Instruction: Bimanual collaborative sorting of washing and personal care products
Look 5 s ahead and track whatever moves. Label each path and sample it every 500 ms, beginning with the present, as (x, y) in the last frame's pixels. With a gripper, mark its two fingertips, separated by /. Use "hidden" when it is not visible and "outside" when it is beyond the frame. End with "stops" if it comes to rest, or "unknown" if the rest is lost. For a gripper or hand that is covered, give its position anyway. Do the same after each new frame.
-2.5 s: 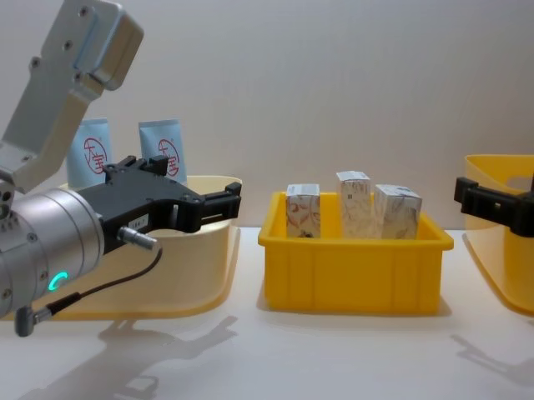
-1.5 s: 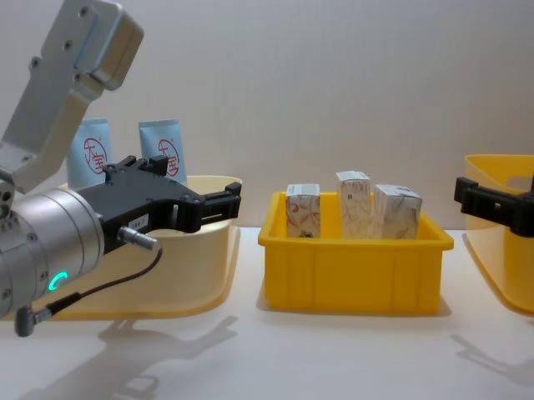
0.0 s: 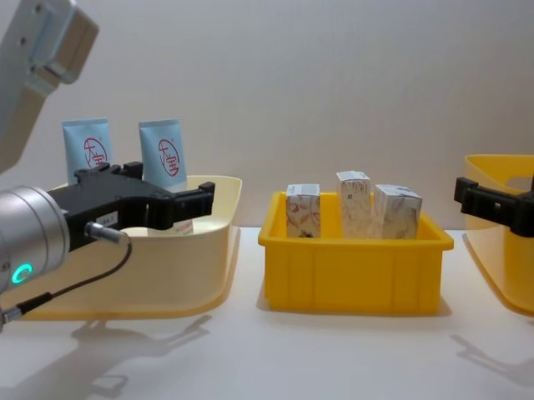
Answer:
blue and white cleanser tube: (168, 201) (168, 201) (168, 201) (168, 201) (169, 200) (174, 199) (175, 194) (175, 157) (195, 114) (238, 91) (310, 82)
left gripper: (135, 173)/(208, 198) (125, 179)/(196, 190) (119, 185)/(189, 183) (136, 191)/(201, 188) (148, 191)/(207, 188) (164, 189)/(197, 188) (166, 184)/(193, 182) (165, 146)/(193, 142) (182, 105)/(214, 99) (225, 82)/(259, 73) (300, 72)/(330, 62)

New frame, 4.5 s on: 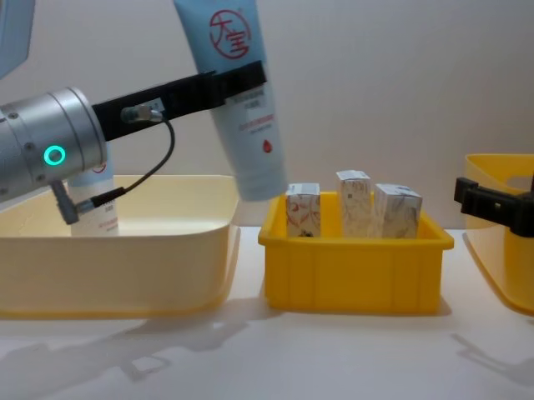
blue and white cleanser tube: (238, 91) (310, 82) (360, 79) (372, 78) (378, 77) stops
left gripper: (225, 82)/(259, 73) (300, 72)/(330, 62) (351, 66)/(379, 57) (363, 64)/(391, 55) (370, 63)/(397, 54) (372, 62)/(400, 53) stops
right gripper: (462, 192)/(532, 169) (462, 192)/(532, 169) (457, 182)/(531, 173) (476, 152)/(532, 157) (492, 117)/(529, 137) (506, 80)/(522, 114) (470, 86)/(488, 109) (406, 117)/(446, 121) (367, 131)/(438, 119) (355, 138)/(413, 125) (350, 143)/(389, 132)

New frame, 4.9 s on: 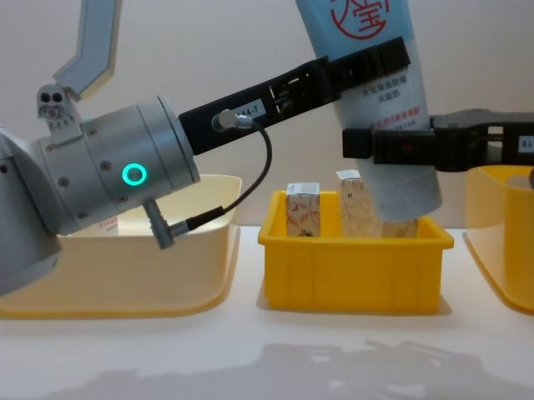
blue and white cleanser tube: (380, 78) (379, 79) (379, 80) (414, 70) (487, 61) (532, 52) hidden hidden hidden hidden hidden
left gripper: (372, 62)/(400, 53) (355, 69)/(409, 48) (338, 76)/(418, 44) stops
right gripper: (350, 143)/(389, 132) (350, 144)/(389, 132) (351, 145)/(389, 133) (385, 134)/(420, 124) (456, 121)/(486, 116) (527, 112)/(532, 109) outside outside outside outside outside

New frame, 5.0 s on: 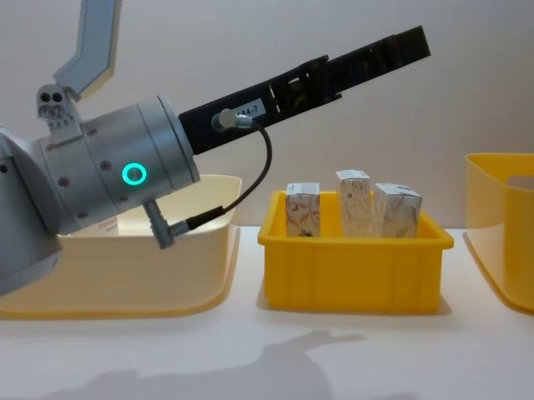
left gripper: (338, 76)/(420, 43) (338, 76)/(420, 43) (338, 76)/(420, 43) (338, 76)/(420, 43) (336, 84)/(415, 57) (325, 122)/(389, 118) (281, 144)/(347, 152) (238, 166)/(306, 186) (208, 169)/(278, 195) (182, 167)/(254, 197) (160, 165)/(234, 199)
right gripper: outside outside (532, 107)/(532, 112) (532, 91)/(532, 97) (529, 99)/(532, 101) (481, 165)/(532, 150) (472, 177)/(532, 159) (463, 189)/(532, 167) (451, 188)/(525, 169) (438, 184)/(513, 168) (424, 182)/(500, 169)

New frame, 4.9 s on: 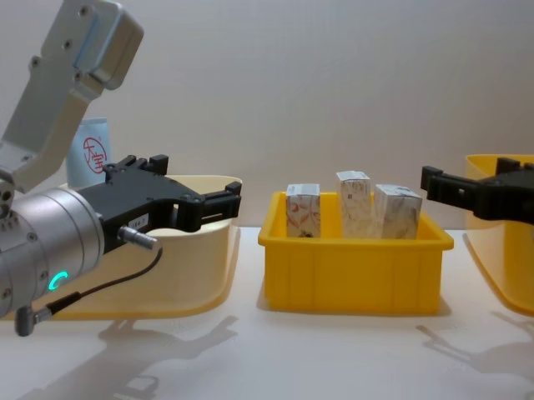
white carton with gray pattern: (395, 234) (395, 234) (395, 234) (395, 234) (395, 234) (396, 234) (396, 227) (395, 217) (441, 154) (486, 91) (514, 82)
right gripper: (428, 181)/(504, 168) (408, 186)/(483, 173) (391, 189)/(464, 180) (378, 192)/(449, 187) (368, 197)/(438, 194) (370, 200)/(423, 198) (375, 195)/(417, 193) (377, 185)/(417, 184) (431, 120)/(466, 121) (485, 54)/(515, 58) outside

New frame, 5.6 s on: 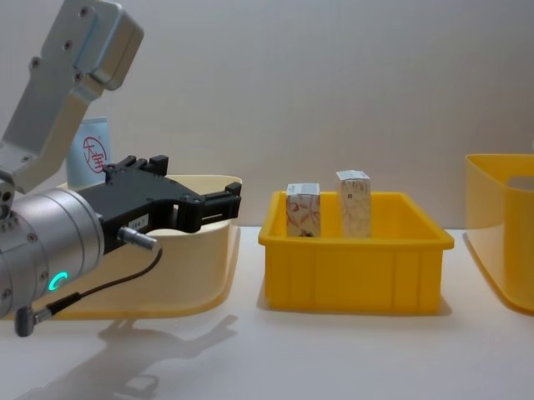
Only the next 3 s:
right gripper: outside outside outside (532, 75)/(532, 78) (532, 34)/(532, 38) (520, 46)/(532, 46) (510, 62)/(532, 60)

